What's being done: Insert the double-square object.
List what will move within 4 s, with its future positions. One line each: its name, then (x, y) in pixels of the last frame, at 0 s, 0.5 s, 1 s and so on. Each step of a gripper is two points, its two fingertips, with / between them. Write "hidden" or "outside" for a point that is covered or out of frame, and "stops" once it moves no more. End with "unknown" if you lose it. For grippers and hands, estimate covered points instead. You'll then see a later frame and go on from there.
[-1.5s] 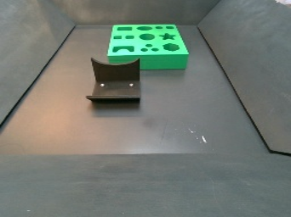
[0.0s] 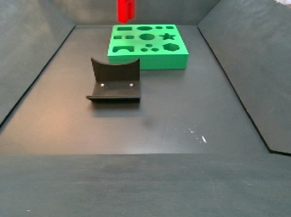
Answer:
red double-square peg: (126, 5) (118, 10) (110, 15) (114, 18) (119, 20) (120, 21) (122, 23) (123, 28) (125, 35)
robot gripper: outside outside (107, 14)/(109, 11) (112, 16)/(113, 13) (116, 18)/(116, 15) (117, 19)/(118, 16) (118, 21)/(119, 18) (119, 26)/(120, 23) (121, 33)/(122, 29)

